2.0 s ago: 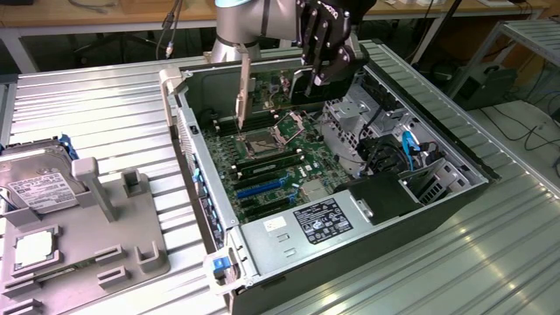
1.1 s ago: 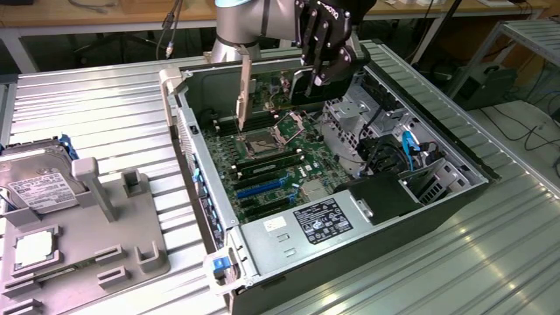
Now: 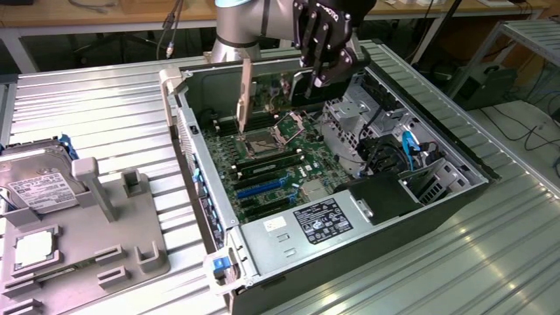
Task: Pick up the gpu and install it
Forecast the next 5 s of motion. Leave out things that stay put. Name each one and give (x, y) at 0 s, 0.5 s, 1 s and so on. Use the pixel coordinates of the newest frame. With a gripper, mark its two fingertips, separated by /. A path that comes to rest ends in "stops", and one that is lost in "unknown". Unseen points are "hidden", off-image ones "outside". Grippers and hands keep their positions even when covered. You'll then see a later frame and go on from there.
green graphics card with black fan: (295, 90) (294, 93) (293, 95) (293, 98) (292, 100) (292, 101) (291, 103) (291, 104) stops
gripper: (306, 86)/(312, 94) (304, 90)/(311, 99) (304, 93)/(310, 102) (303, 94)/(309, 103) (303, 96)/(309, 105) (303, 97)/(309, 106) (302, 98)/(308, 107) stops

